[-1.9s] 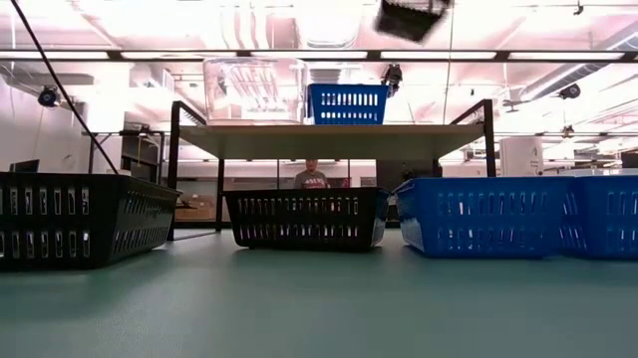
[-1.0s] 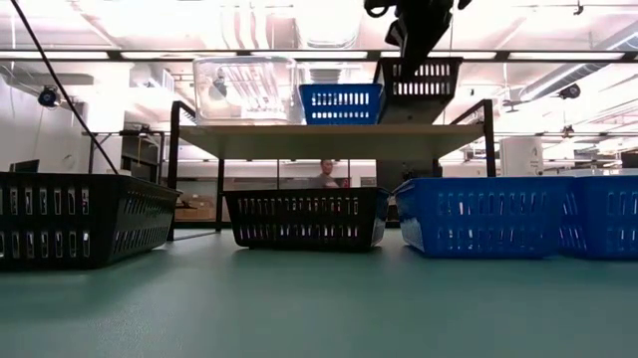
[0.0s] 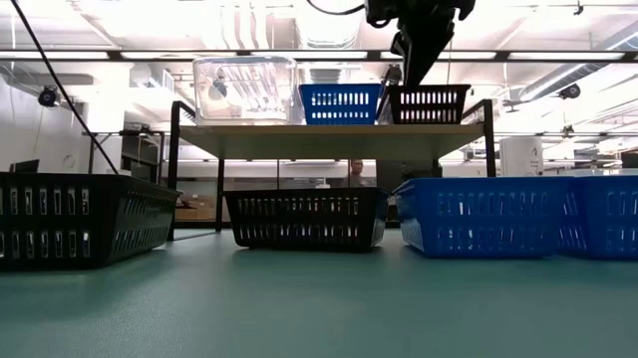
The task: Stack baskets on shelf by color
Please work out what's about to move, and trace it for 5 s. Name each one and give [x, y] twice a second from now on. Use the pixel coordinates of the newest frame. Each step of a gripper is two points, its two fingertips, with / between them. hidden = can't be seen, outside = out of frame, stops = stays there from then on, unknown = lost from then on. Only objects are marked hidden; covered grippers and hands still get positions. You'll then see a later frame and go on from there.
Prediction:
black slotted basket: [303, 219] [303, 219] [303, 219] [303, 219] [303, 219] [302, 219] [297, 218] [292, 218] [300, 185] [313, 18] [393, 14]
robot's right gripper: [412, 90]/[409, 92] [409, 49]/[405, 55] outside outside [380, 124]/[359, 125] [388, 198]/[370, 195] [330, 153]/[317, 154] [344, 202]/[330, 199] [336, 156]/[335, 156] outside outside

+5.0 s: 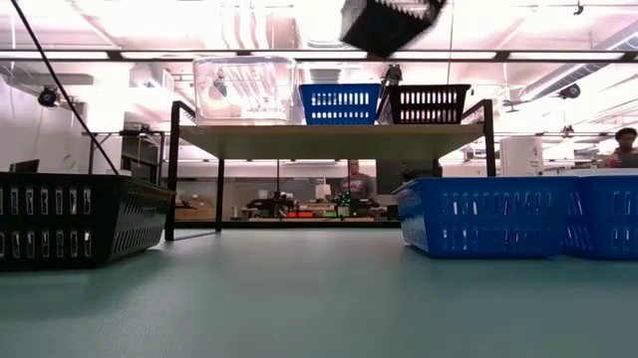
black slotted basket: [393, 14] [419, 56] [421, 68] [423, 72] [424, 85] [424, 95] [424, 100] stops
robot's right gripper: outside [415, 40]/[415, 40] [414, 55]/[414, 55] [415, 57]/[415, 57] [415, 66]/[415, 66] [420, 77]/[419, 78] [424, 29]/[419, 32] outside outside stops

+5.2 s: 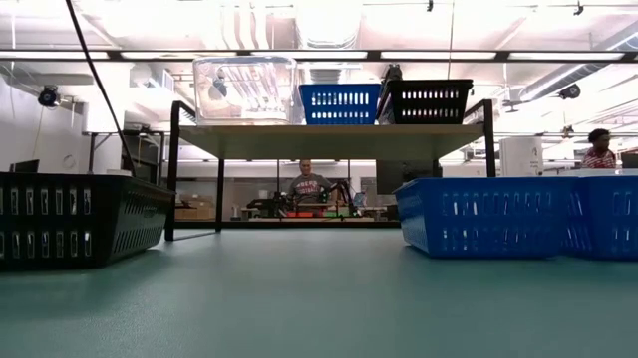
clear plastic bin: [608, 204] [608, 204] [608, 204] [608, 204] [608, 204] [608, 204] [608, 204] [613, 204] [621, 147] [630, 54] [584, 5]
robot's left gripper: outside outside [77, 57]/[18, 11] [138, 56]/[101, 29] [140, 58]/[103, 30] [176, 46]/[152, 30] [213, 21]/[204, 14] [219, 10]/[213, 1] [222, 0]/outside outside outside
robot's right gripper: outside outside outside [490, 16]/[465, 35] [554, 90]/[532, 98] outside outside outside outside outside outside

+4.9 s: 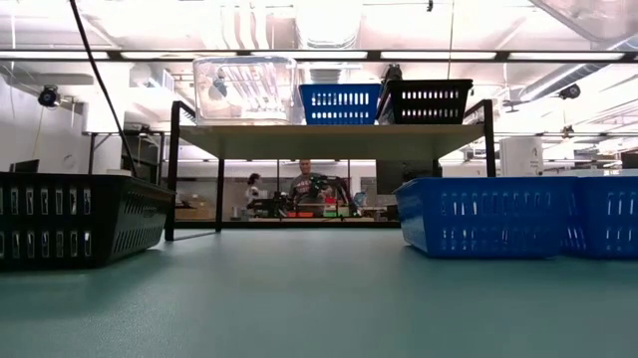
clear plastic bin: [596, 6] [519, 3] [430, 3] [372, 3] [325, 7] [277, 17] [256, 27] [250, 34] [251, 42] [252, 58] [249, 65]
robot's right gripper: outside outside outside outside outside outside outside [249, 3]/[249, 3] [249, 8]/[250, 8] outside outside

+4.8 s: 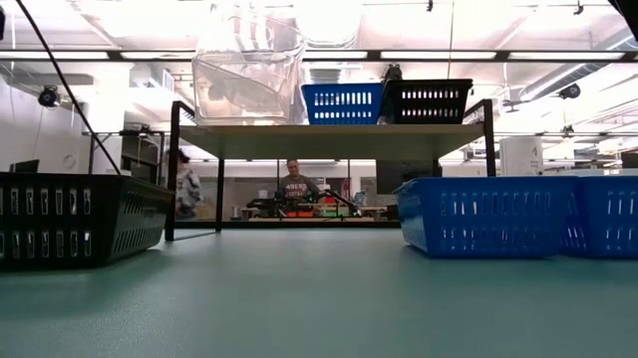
clear plastic bin: [249, 64] [248, 67] [248, 68] [248, 68] [248, 68] [249, 68] [250, 56] [251, 50] [253, 61] [254, 70] [253, 79]
robot's right gripper: outside [226, 21]/[226, 21] [229, 13]/[229, 13] outside/[270, 5] [277, 20]/[280, 29] [270, 36]/[272, 40] [268, 17]/[268, 17] [279, 14]/[279, 14] [278, 28]/[278, 28] [271, 24]/[273, 27] [285, 5]/[287, 9]

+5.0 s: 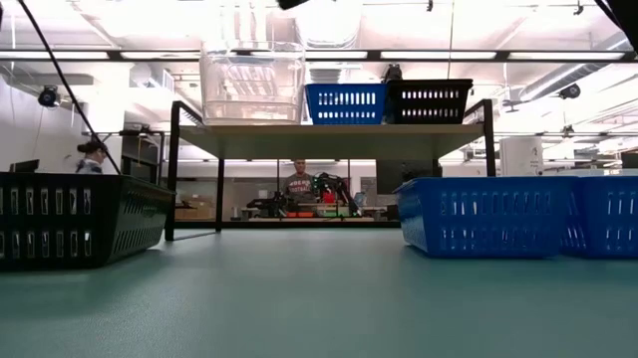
blue slotted basket: [485, 217] [485, 217] [485, 217] [485, 217] [485, 217] [485, 217] [485, 217] [478, 217] [441, 163] [398, 97] [354, 30]
robot's left gripper: outside [230, 37]/[230, 37] [223, 55]/[223, 55] [226, 41]/[226, 41] [223, 18]/[223, 18] stops
robot's right gripper: [285, 5]/[287, 9] outside outside outside [446, 89]/[446, 89] [495, 134]/[492, 136] [505, 168]/[486, 174] [489, 184]/[487, 184] [445, 89]/[444, 90] outside outside

